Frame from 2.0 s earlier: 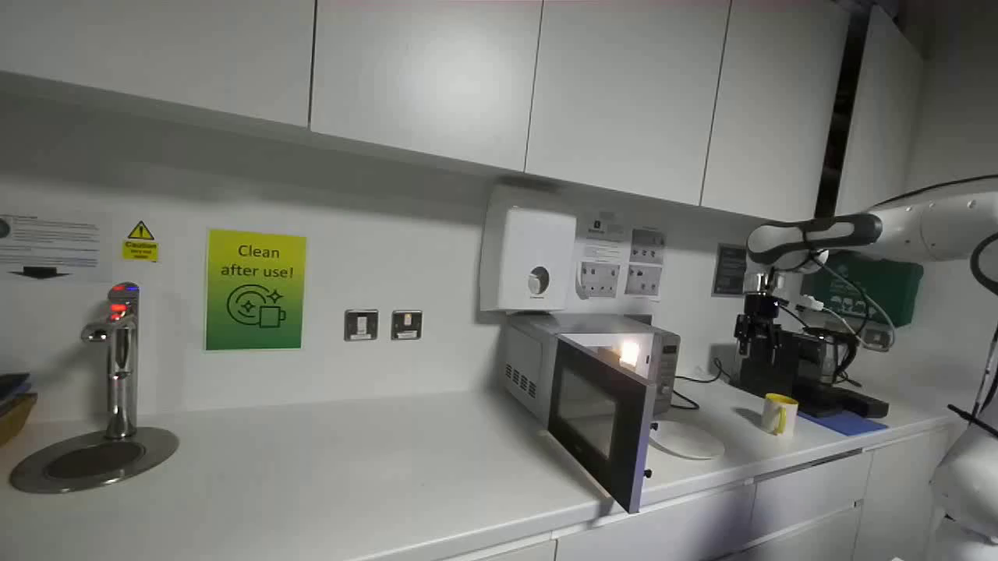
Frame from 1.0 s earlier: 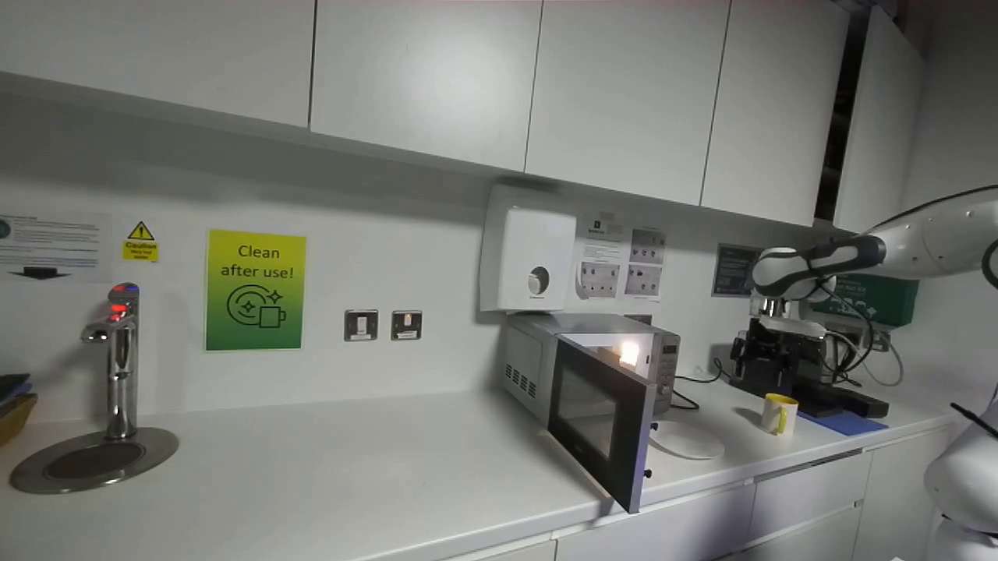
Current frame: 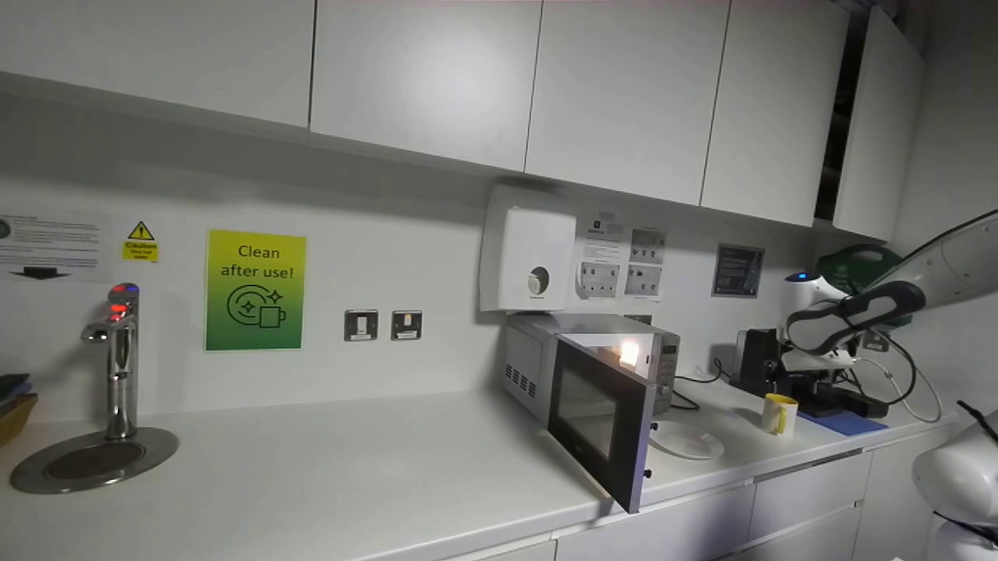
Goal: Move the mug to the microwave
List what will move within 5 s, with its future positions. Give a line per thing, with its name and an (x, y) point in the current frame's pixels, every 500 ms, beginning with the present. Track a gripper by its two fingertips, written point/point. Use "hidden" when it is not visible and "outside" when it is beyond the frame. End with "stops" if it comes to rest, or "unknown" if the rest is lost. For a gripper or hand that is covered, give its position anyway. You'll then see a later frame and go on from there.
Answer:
gripper: (810, 390)/(775, 392) (811, 390)/(774, 390) (821, 402)/(782, 399) (817, 418)/(780, 412) (811, 423)/(774, 416) (805, 420)/(769, 412) (799, 420)/(764, 413) (797, 413)/(763, 405) (786, 412)/(772, 409) (782, 411)/(775, 410) (775, 409)/(769, 408)

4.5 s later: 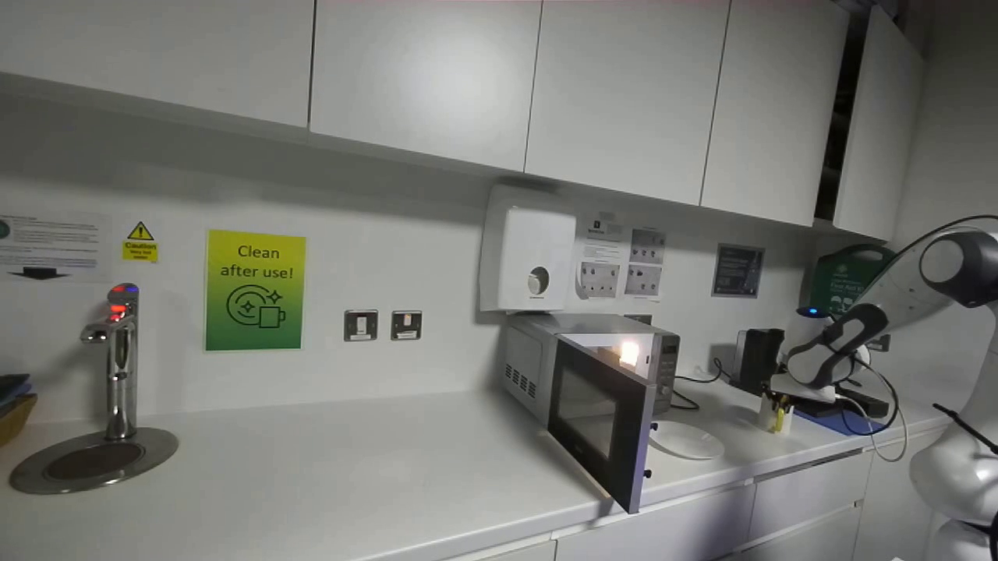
white and yellow mug: (777, 413) (761, 410) (743, 406) (713, 401) (683, 398) (668, 401) (671, 399) (684, 402) (685, 402) (685, 402) (678, 407)
gripper: (782, 411)/(775, 410) (774, 409)/(768, 407) (751, 405)/(745, 404) (725, 401)/(719, 400) (697, 398)/(692, 397) (680, 400)/(675, 400) (687, 398)/(682, 398) (699, 400)/(694, 400) stops

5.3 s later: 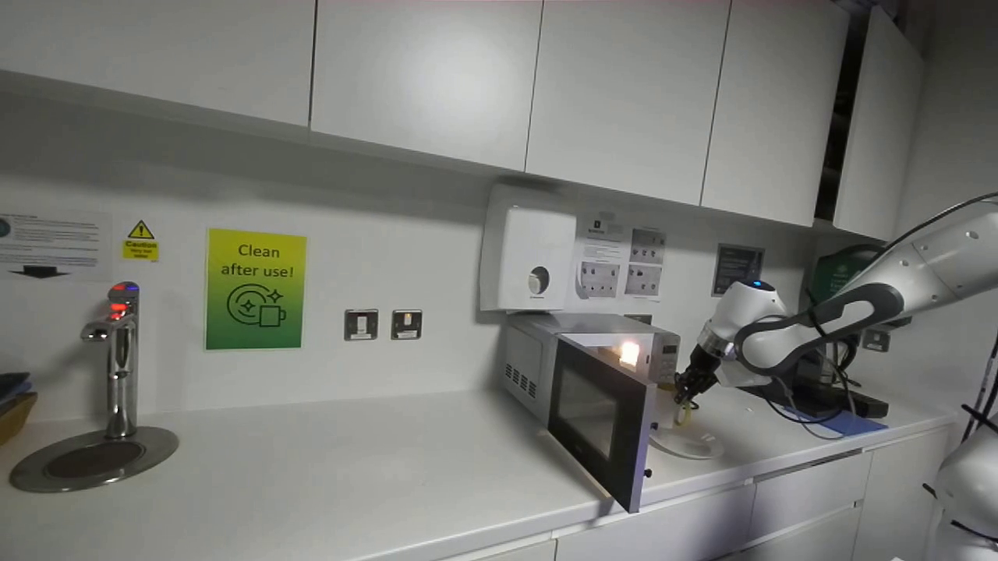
white and yellow mug: (669, 405) (654, 405) (645, 397) (635, 389) (622, 383) (614, 382) (607, 379) (604, 377) stops
gripper: (682, 402)/(678, 403) (669, 404)/(664, 404) (658, 395)/(654, 396) (647, 386)/(642, 386) (632, 385)/(627, 385) (620, 380)/(616, 381) (614, 378)/(610, 378) (609, 377)/(605, 378) (605, 376)/(601, 376) stops

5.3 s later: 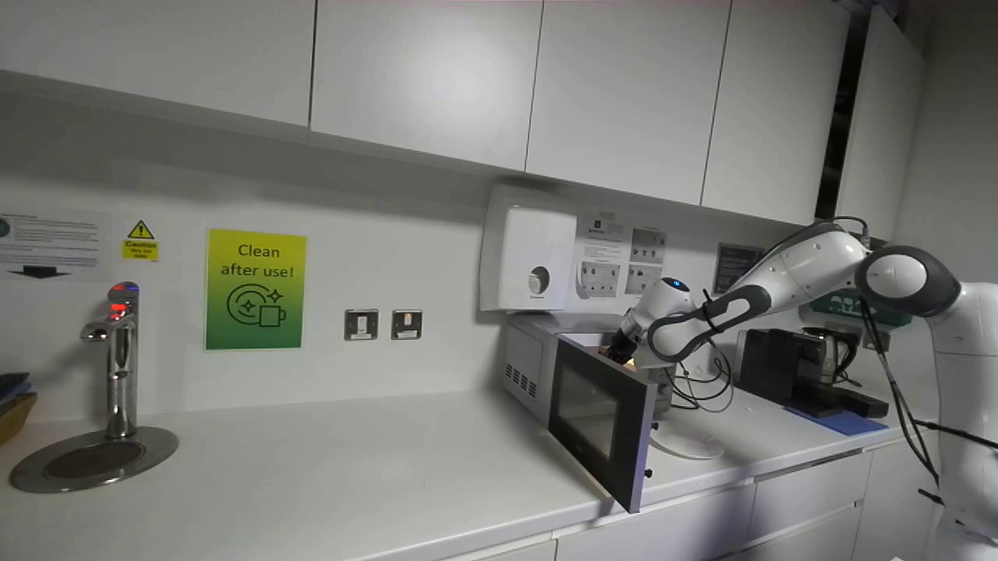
gripper: (600, 375)/(596, 376) (598, 375)/(595, 376) (598, 372)/(590, 373) (604, 369)/(585, 371) (604, 370)/(584, 372) (611, 378)/(591, 381) (618, 381)/(603, 383) (616, 384)/(614, 384) (617, 391)/(617, 391) (611, 390)/(610, 390) (603, 392)/(603, 392)

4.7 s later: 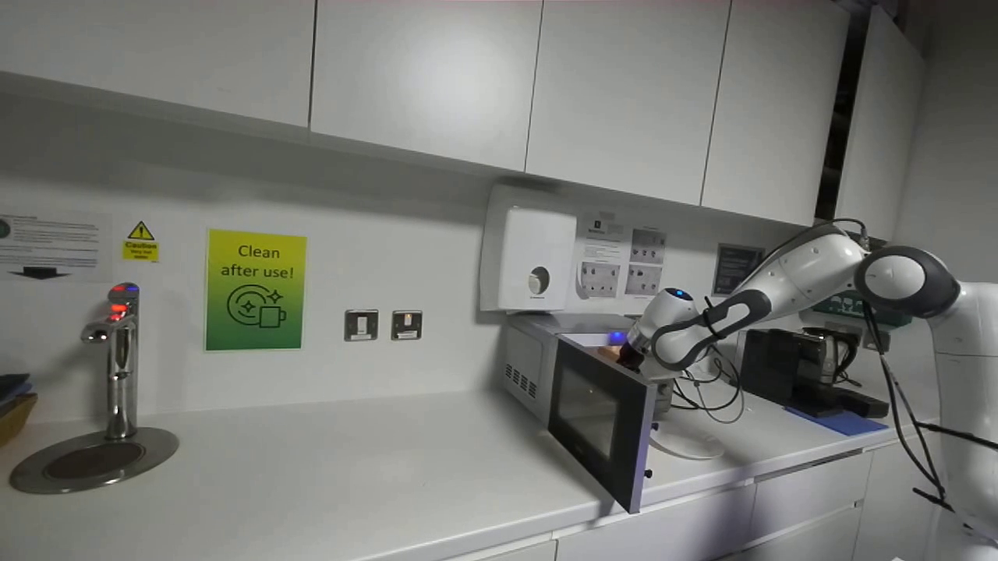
gripper: (608, 390)/(608, 390) (601, 393)/(601, 393) (598, 394)/(597, 394) (594, 399)/(593, 399) (593, 395)/(593, 395) (595, 393)/(595, 393) (599, 388)/(598, 388) (598, 387)/(598, 387) (596, 388)/(596, 388) (603, 391)/(603, 391) (645, 395)/(645, 395)

